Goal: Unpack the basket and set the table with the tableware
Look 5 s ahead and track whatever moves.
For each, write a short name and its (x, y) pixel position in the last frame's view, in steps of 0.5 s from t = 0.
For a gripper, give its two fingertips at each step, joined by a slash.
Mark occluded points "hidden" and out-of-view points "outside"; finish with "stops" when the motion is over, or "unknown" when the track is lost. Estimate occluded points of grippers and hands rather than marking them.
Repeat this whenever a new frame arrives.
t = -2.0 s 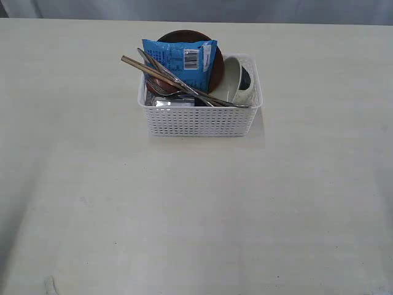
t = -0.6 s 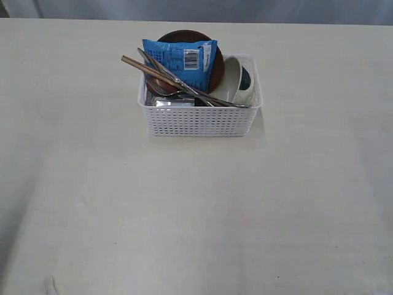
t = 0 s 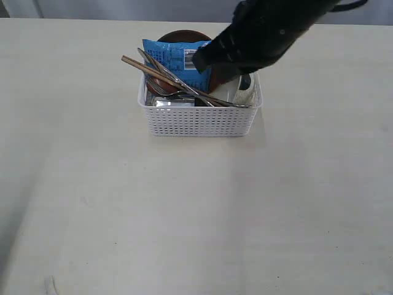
steel table knife: (174, 78) (174, 78) (174, 78) (174, 78) (175, 78) (176, 77) (179, 61) (161, 48) (103, 82) (71, 147) (85, 154)
robot's right gripper: (222, 78)/(222, 78) (169, 47)/(178, 42) (176, 82)/(193, 71) (178, 92)/(194, 80) (169, 81)/(185, 69) (171, 79)/(173, 78) (168, 50)/(169, 49) outside (86, 67)/(87, 67) (58, 140)/(59, 140) (86, 153)/(88, 153)

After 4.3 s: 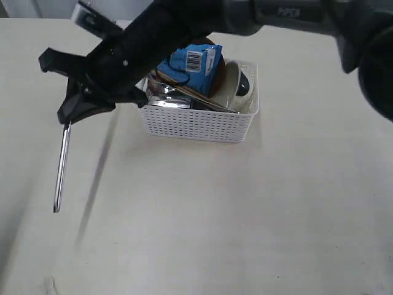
steel table knife: (65, 144) (79, 151) (94, 159) (105, 164) (104, 163) (94, 166) (85, 170) stops
steel fork: (188, 96) (188, 96) (188, 96) (188, 96) (188, 96) hidden hidden hidden hidden hidden (162, 79)
white plastic basket of tableware: (198, 101) (198, 101) (198, 101) (198, 101) (198, 101) (188, 93) (177, 85) stops
robot's right gripper: (59, 120)/(60, 120) (76, 153)/(77, 153) (90, 149)/(91, 149) (102, 144)/(103, 144) (91, 140)/(110, 145) (84, 166)/(104, 168) (74, 180)/(96, 182) (75, 209)/(99, 209) (60, 214)/(84, 213) (60, 187)/(84, 185) (135, 66)/(155, 65)

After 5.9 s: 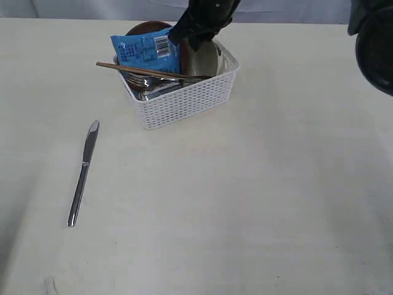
steel fork: (162, 79) (172, 76) (172, 76) (173, 75) (183, 70) (198, 67) (202, 70) (203, 71) (203, 71) (204, 72) (206, 75)
white plastic basket of tableware: (177, 85) (187, 82) (187, 82) (188, 81) (197, 75) (215, 72) (220, 75) (221, 76) (221, 76) (219, 79) (217, 85)
robot's right gripper: (192, 47)/(205, 38) (238, 10)/(255, 5) (239, 51)/(255, 47) (236, 61)/(251, 57) (257, 63)/(261, 64) (267, 81)/(271, 82) (269, 60)/(297, 60) (200, 40)/(220, 30) (193, 66)/(207, 52) (195, 70)/(199, 66) (196, 64)/(197, 64)

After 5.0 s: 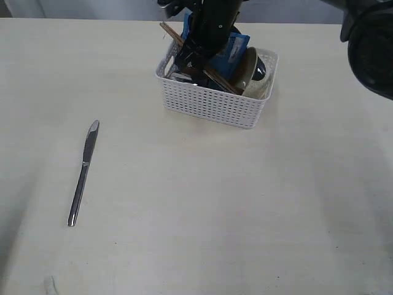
steel fork: (206, 75) (216, 55) (157, 83) (108, 159) (109, 179) (116, 177) (120, 176) (120, 176) (120, 176) (117, 176) (115, 176)
robot's right gripper: (196, 64)/(197, 64) (193, 35)/(194, 34) (141, 64)/(143, 64) (108, 135)/(110, 134) (114, 155)/(115, 155) (119, 156)/(121, 156) (104, 147)/(128, 139) (142, 115)/(142, 115) (143, 140)/(143, 140) (119, 136)/(119, 136) (117, 135)/(117, 135)

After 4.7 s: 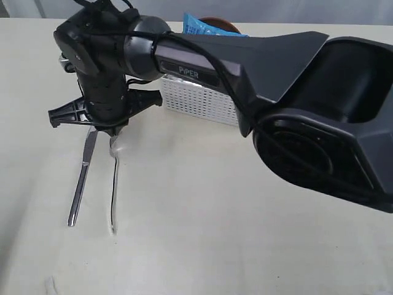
steel table knife: (84, 170) (84, 170) (84, 170) (84, 170) (84, 170) (84, 170) (84, 170) (84, 170) (83, 170) (75, 170) (71, 170)
steel fork: (115, 176) (115, 176) (115, 176) (115, 176) (115, 176) (115, 176) hidden hidden hidden hidden (108, 144)
robot's right gripper: (114, 130)/(114, 130) (112, 130)/(112, 130) (78, 148)/(78, 148) (102, 70)/(102, 70) (95, 38)/(95, 38) (150, 190)/(150, 190) (95, 229)/(114, 219) (104, 231)/(122, 222) (107, 227)/(114, 224) (118, 207)/(119, 207) (136, 182)/(137, 181)

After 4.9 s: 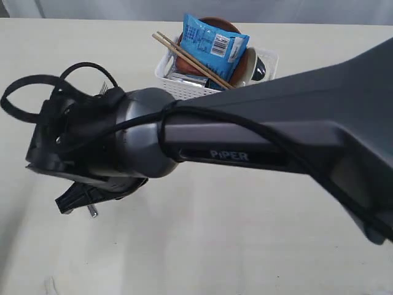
steel fork: (107, 141) (113, 156) (122, 168) (122, 168) (122, 168) (126, 168) (130, 167) (119, 158) (103, 145) (110, 139) (124, 154)
robot's right gripper: (131, 180)/(133, 179) (126, 208)/(127, 207) (109, 217)/(135, 198) (116, 154)/(141, 142) (117, 141)/(117, 141) (102, 124)/(128, 116) (108, 134)/(128, 126) (105, 131)/(122, 124) (82, 110)/(102, 110) (85, 115)/(102, 119) (82, 117)/(98, 121)

